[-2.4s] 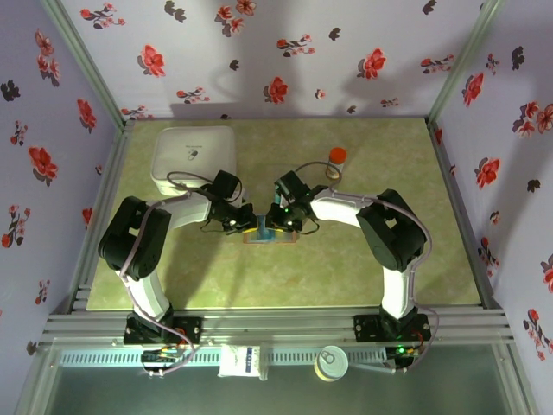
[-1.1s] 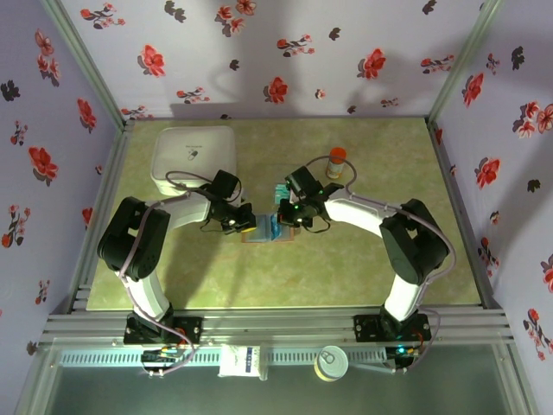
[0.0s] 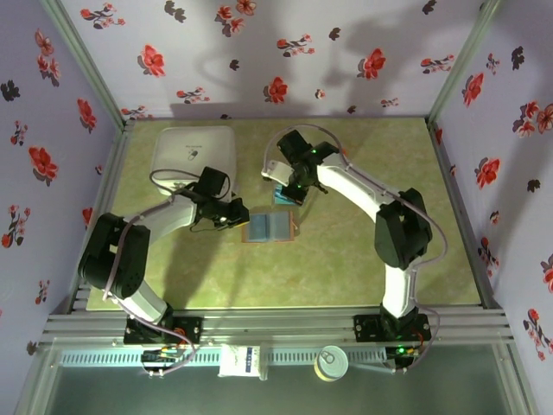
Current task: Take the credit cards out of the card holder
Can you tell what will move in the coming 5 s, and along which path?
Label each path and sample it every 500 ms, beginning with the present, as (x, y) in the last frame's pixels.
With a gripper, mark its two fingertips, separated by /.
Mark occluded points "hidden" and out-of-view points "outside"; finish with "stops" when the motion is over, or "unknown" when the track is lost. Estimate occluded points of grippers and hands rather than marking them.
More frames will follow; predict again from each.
blue credit card: (288, 195) (289, 189) (290, 183) (290, 181) (289, 181) hidden hidden hidden (289, 181) stops
robot's left gripper: (249, 219)/(250, 218) (244, 223)/(245, 222) (242, 225)/(243, 224) stops
robot's right gripper: (287, 195)/(287, 194) (295, 176)/(295, 176) (289, 174)/(289, 174) (287, 174)/(288, 169) (283, 171)/(288, 166) (269, 202)/(274, 202) (263, 220)/(270, 220) (256, 221)/(263, 222) (254, 225)/(260, 226) (257, 226)/(263, 228) (261, 226)/(266, 227)

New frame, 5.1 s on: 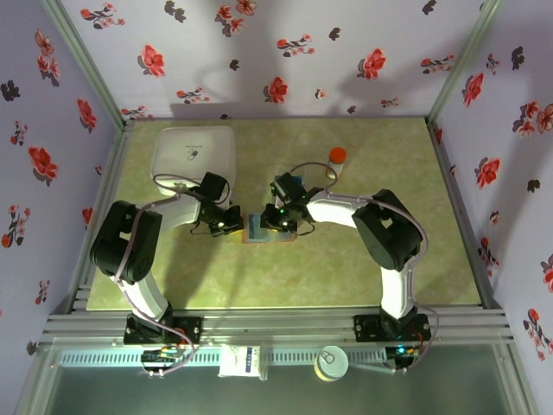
robot's left gripper: (243, 227)/(243, 227) (242, 221)/(243, 220) (251, 219)/(256, 217) (253, 223)/(259, 221) (258, 219)/(261, 218) (274, 212)/(281, 209) (279, 222)/(290, 218) (259, 209)/(267, 205) (247, 219)/(251, 217) (247, 224)/(249, 223) (247, 224)/(249, 223)
robot's right gripper: (261, 226)/(267, 227) (262, 226)/(266, 228) (262, 225)/(266, 227) (262, 225)/(265, 227) (263, 221)/(267, 223) (283, 205)/(289, 208) (295, 207)/(302, 210) (282, 215)/(290, 217) (259, 216)/(266, 218) (258, 223)/(264, 225) (257, 225)/(261, 226)

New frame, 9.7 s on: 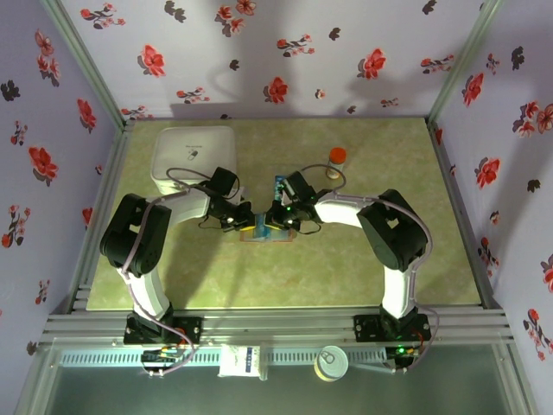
blue credit card: (264, 227) (270, 225) (277, 208) (286, 188) (290, 179) stops
robot's left gripper: (256, 225)/(256, 225) (256, 225)/(256, 225) (255, 220)/(255, 220) (250, 218)/(250, 218) (247, 220)/(247, 220) (246, 223)/(246, 223) (245, 225)/(246, 225) (244, 220)/(245, 219) (245, 218)/(246, 218) (244, 223)/(245, 223) (244, 226)/(244, 225)
robot's right gripper: (264, 224)/(266, 225) (272, 222)/(272, 222) (277, 207)/(277, 207) (284, 189)/(284, 189) (289, 175)/(289, 175) (288, 172)/(288, 171) (286, 172)/(287, 166) (288, 171)/(293, 165) (277, 205)/(281, 204) (258, 215)/(265, 217) (253, 221)/(260, 223)

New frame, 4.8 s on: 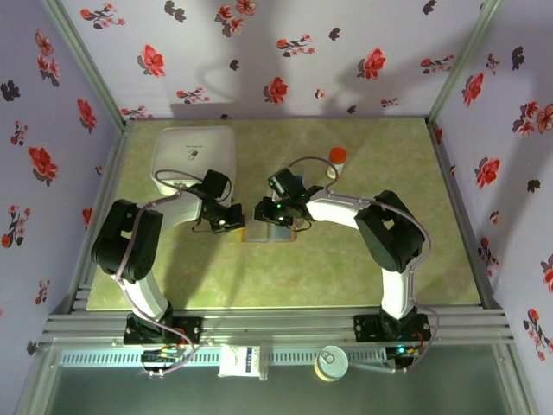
robot's left gripper: (244, 224)/(244, 224) (244, 226)/(244, 226) (244, 226)/(244, 226) (244, 217)/(247, 216) (252, 224)/(257, 222) (256, 223)/(260, 221) (260, 221)/(262, 220) (268, 216)/(270, 215) (283, 219)/(289, 216) (284, 221)/(291, 218) (273, 209)/(280, 206)
robot's right gripper: (255, 218)/(263, 220) (254, 224)/(261, 226) (259, 224)/(266, 226) (263, 225)/(269, 227) (264, 224)/(269, 226) (264, 224)/(268, 226) (263, 223)/(268, 225) (271, 213)/(277, 215) (289, 208)/(298, 210) (292, 211)/(301, 213) (286, 217)/(295, 219)

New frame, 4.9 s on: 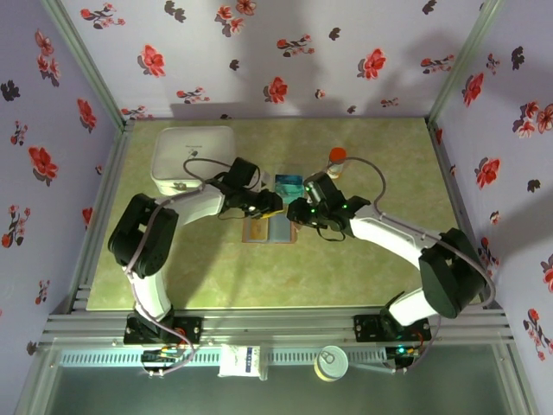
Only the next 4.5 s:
robot's left gripper: (277, 211)/(284, 208) (252, 221)/(258, 218) (251, 223)/(253, 222) (251, 224)/(251, 224) stops
robot's right gripper: (289, 214)/(297, 216) (266, 219)/(274, 221) (259, 222)/(266, 223) (258, 227)/(265, 228) (255, 225)/(260, 227) (259, 226)/(266, 228) (258, 222)/(265, 223) (261, 225)/(268, 226) (265, 227)/(271, 228) (269, 224)/(276, 225)

